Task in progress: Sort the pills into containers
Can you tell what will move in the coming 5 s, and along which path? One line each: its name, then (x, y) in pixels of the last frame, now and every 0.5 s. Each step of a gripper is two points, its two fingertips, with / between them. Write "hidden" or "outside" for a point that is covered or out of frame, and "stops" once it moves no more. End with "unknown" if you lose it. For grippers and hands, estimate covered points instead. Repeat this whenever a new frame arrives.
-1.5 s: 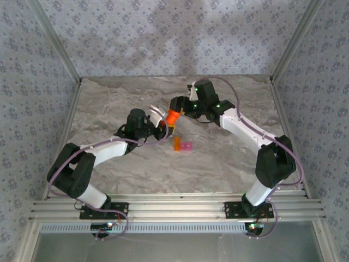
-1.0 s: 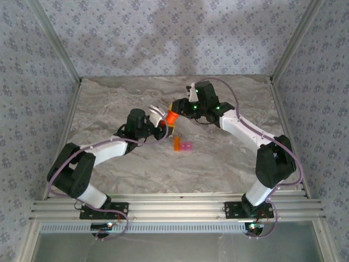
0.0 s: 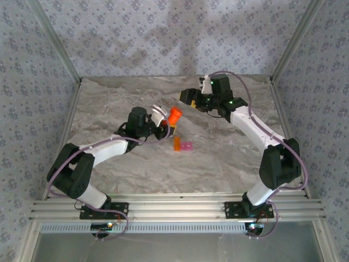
robot's right gripper: (179, 98)/(188, 103) (173, 106)/(182, 111) (172, 110)/(177, 112) (172, 108)/(176, 108) (181, 96)/(189, 100) (173, 107)/(182, 112) (175, 108)/(179, 110) (178, 104)/(186, 104) (177, 103)/(186, 108) (175, 109)/(180, 112) (176, 106)/(180, 107)

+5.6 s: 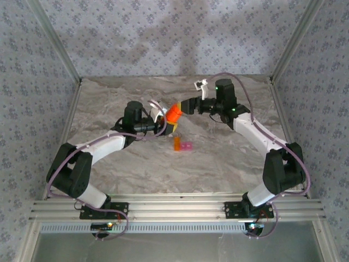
orange pill bottle: (171, 117) (174, 120) (175, 121) (172, 120) (170, 121) (169, 122) (167, 123) (163, 129) (162, 134) (165, 142) (166, 147)
orange bottle cap: (177, 109) (180, 112) (181, 114) (180, 111) (189, 116) (202, 123) (214, 130) (215, 132) (215, 132) hidden hidden
robot's left gripper: (173, 118)/(177, 125) (171, 120)/(177, 126) (172, 120)/(177, 127) (172, 119)/(177, 125) (171, 120)/(175, 126) (167, 120)/(172, 125) (165, 122)/(171, 127) (161, 131)/(167, 136) (159, 136)/(166, 141) (163, 145)/(170, 150) (162, 149)/(169, 155)
robot's right gripper: (178, 105)/(185, 103) (179, 102)/(188, 106) (176, 110)/(182, 113) (178, 108)/(182, 109) (186, 107)/(190, 107) (211, 116)/(218, 117) (216, 128)/(223, 129) (210, 129)/(223, 132) (200, 129)/(207, 130) (192, 138)/(194, 138) (188, 141)/(190, 141)

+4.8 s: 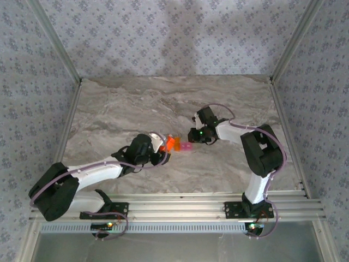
robot's right gripper: (189, 139)/(192, 139) (187, 144)/(189, 144) (187, 140)/(196, 140) (186, 146)/(196, 145) (187, 149)/(196, 148) stops

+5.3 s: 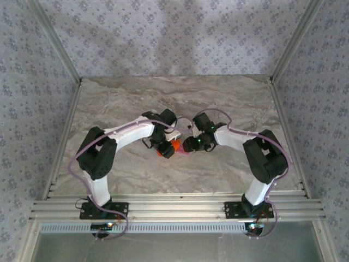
orange pill bottle: (168, 148) (168, 147) (168, 147) (168, 147) (168, 147) (168, 147) (168, 148) (168, 149) (170, 140) (172, 131) (174, 122)
robot's left gripper: (162, 150)/(169, 156) (162, 149)/(168, 155) (162, 149)/(168, 155) (162, 148)/(168, 154) (161, 148)/(167, 154) (161, 148)/(168, 154) (161, 149)/(168, 156) (163, 152)/(169, 158) (164, 153)/(170, 159) (167, 140)/(173, 146) (170, 123)/(178, 129)
robot's right gripper: (186, 149)/(194, 148) (186, 149)/(194, 148) (185, 149)/(194, 148) (185, 149)/(194, 148) (185, 149)/(194, 148) (185, 149)/(194, 148) (185, 149)/(194, 148) (185, 149)/(194, 148) (185, 149)/(194, 148) (186, 148)/(194, 147) (196, 134)/(206, 134)

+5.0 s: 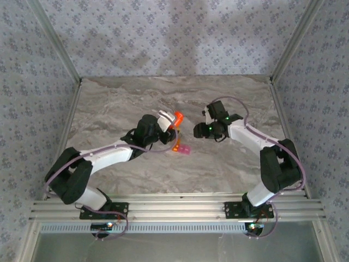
orange pill bottle: (174, 122) (186, 110) (195, 115) (198, 119) (197, 120) (196, 121) (194, 124) (192, 126) (193, 127) stops
orange bottle cap: hidden (215, 132) (215, 132) (215, 132) (214, 133) (214, 133) (214, 122) (214, 113) (209, 116) (204, 120) (201, 123)
robot's left gripper: (171, 122)/(178, 128) (185, 108)/(192, 114) (194, 110)/(200, 117) (197, 115)/(204, 122) (196, 116)/(202, 124) (195, 118)/(201, 125) (193, 120)/(199, 127) (191, 123)/(197, 130) (192, 124)/(198, 132) stops
robot's right gripper: (196, 134)/(206, 134) (211, 121)/(225, 123) (211, 123)/(224, 124) (211, 127)/(223, 128) (209, 131)/(220, 131) (209, 131)/(218, 131) (209, 122)/(218, 122) (209, 110)/(217, 112) (204, 114)/(211, 115) (199, 117)/(206, 118) (196, 121)/(203, 122)

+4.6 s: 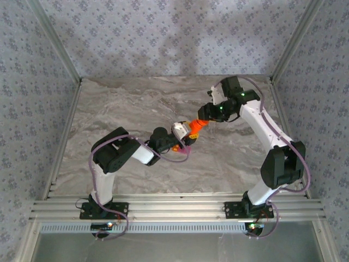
orange pill bottle: (194, 128) (193, 130) (192, 132) (192, 134) (192, 134) (192, 135) (192, 135) (192, 134) (193, 133) (193, 130) (193, 126)
orange bottle cap: (203, 121) (201, 123) (200, 126) (200, 127) (200, 128) (200, 128) (200, 128) (200, 127) (200, 126) (200, 122) (200, 117)
robot's left gripper: (192, 125)/(198, 133) (193, 127)/(198, 134) (193, 129)/(197, 137) (193, 130)/(197, 138) (193, 131)/(197, 139) (192, 132)/(197, 140) (192, 132)/(197, 140) (192, 132)/(197, 140) (191, 130)/(196, 138) (193, 127)/(199, 135) (196, 123)/(202, 131)
robot's right gripper: (198, 118)/(205, 119) (196, 122)/(203, 123) (196, 125)/(202, 126) (195, 125)/(201, 127) (196, 125)/(202, 127) (195, 127)/(202, 128) (196, 126)/(201, 129) (196, 126)/(201, 129) (195, 124)/(201, 127) (194, 120)/(203, 125) (199, 115)/(210, 120)

